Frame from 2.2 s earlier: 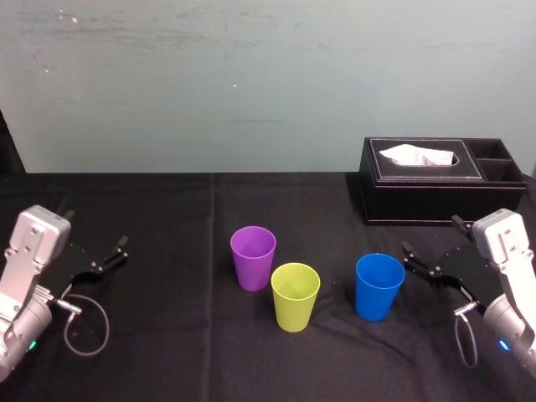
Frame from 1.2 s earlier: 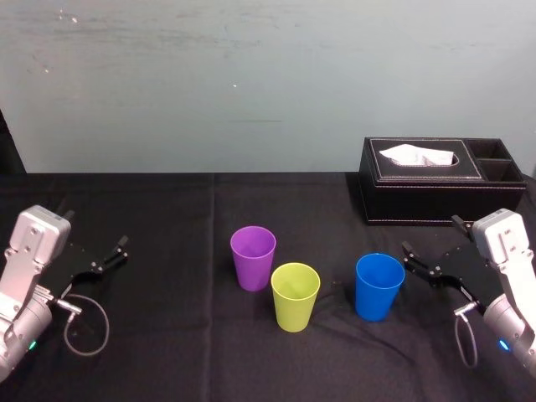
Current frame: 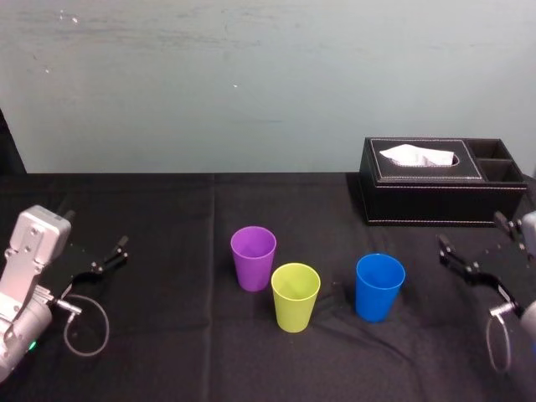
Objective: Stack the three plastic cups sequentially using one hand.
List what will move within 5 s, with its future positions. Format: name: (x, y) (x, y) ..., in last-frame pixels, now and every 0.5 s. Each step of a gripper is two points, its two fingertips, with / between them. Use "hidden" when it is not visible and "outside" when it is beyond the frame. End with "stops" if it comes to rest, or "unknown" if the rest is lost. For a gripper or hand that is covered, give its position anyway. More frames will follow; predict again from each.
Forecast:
blue plastic cup: (379, 286) (379, 286) (379, 286) (379, 286) (376, 285) (376, 285) (378, 285) (379, 286) (379, 286) (377, 285) (379, 265)
robot's right gripper: (444, 236)/(495, 217) (431, 305)/(479, 285) (389, 329)/(433, 305) (368, 315)/(413, 292) (356, 304)/(400, 284) (352, 300)/(397, 281) (356, 299)/(401, 281) (355, 294)/(400, 277) (353, 293)/(398, 276) (358, 291)/(393, 277) (360, 287)/(392, 275)

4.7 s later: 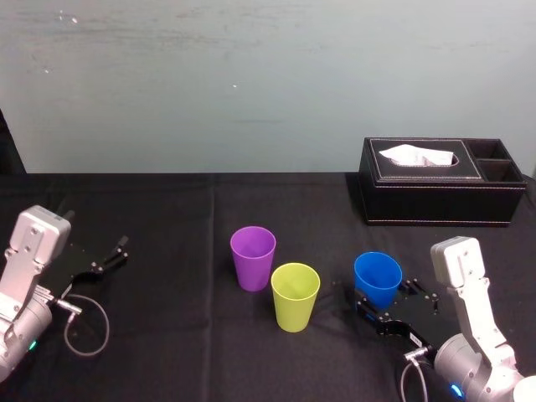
blue plastic cup: (376, 285) (382, 253) (352, 216) (294, 198) (264, 199) (254, 205) (251, 211) (251, 213) (251, 216) (252, 219) (252, 223)
robot's right gripper: (359, 290)/(391, 278) (364, 264)/(396, 251) (340, 217)/(370, 203) (276, 206)/(305, 188) (243, 207)/(271, 188) (237, 212)/(264, 193) (236, 218)/(263, 200) (236, 220)/(264, 202) (236, 223)/(263, 205) (238, 226)/(265, 209) (237, 229)/(264, 212)

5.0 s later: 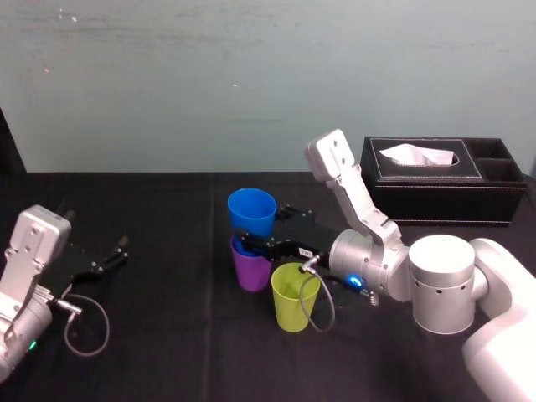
blue plastic cup: (252, 223) (253, 251) stops
robot's right gripper: (237, 229)/(264, 212) (232, 233)/(270, 208) (234, 231)/(272, 206) (256, 226)/(296, 200) (301, 284)/(343, 256) (308, 350)/(349, 319) (293, 348)/(334, 319) (282, 337)/(323, 311) (276, 330)/(317, 306) (272, 326)/(313, 302) (276, 322)/(318, 299)

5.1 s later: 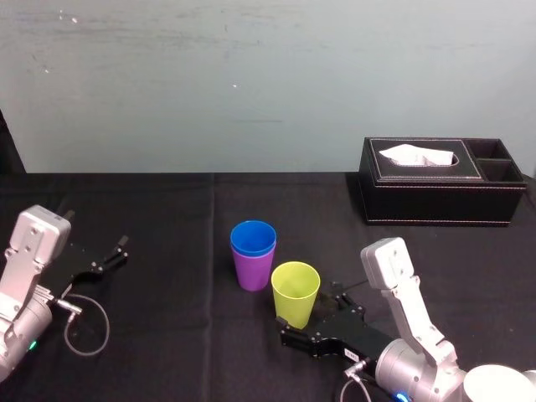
lime green plastic cup: (295, 295) (295, 295) (295, 295) (295, 295) (295, 295) (296, 294) (297, 292) (300, 279) (299, 246) (287, 216) (274, 204)
robot's right gripper: (278, 320)/(319, 297) (275, 316)/(317, 294) (270, 313)/(311, 290) (271, 309)/(312, 287) (271, 309)/(312, 287) (271, 309)/(310, 288) (276, 306)/(305, 290) (282, 293)/(311, 277) (281, 259)/(311, 242) (265, 225)/(296, 208) (251, 213)/(281, 196)

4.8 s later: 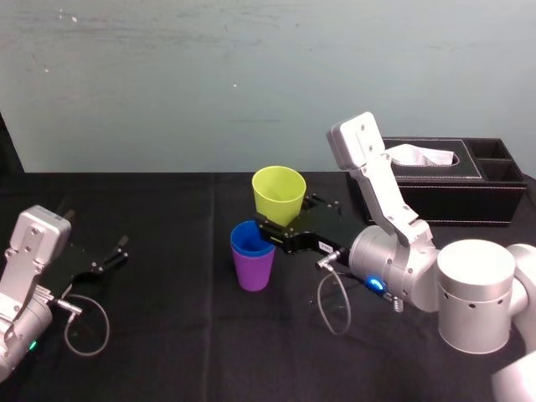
lime green plastic cup: (278, 203) (267, 206) (255, 208) (254, 213) (254, 213) (254, 221) (253, 232) (252, 242) stops
robot's right gripper: (258, 216)/(289, 199) (243, 214)/(272, 199) (235, 218)/(264, 203) (235, 224)/(264, 208) (237, 225)/(266, 210) (235, 227)/(264, 212) (233, 230)/(262, 215) (228, 233)/(269, 212) (233, 224)/(275, 203) (273, 197)/(319, 181) (329, 220)/(378, 213)

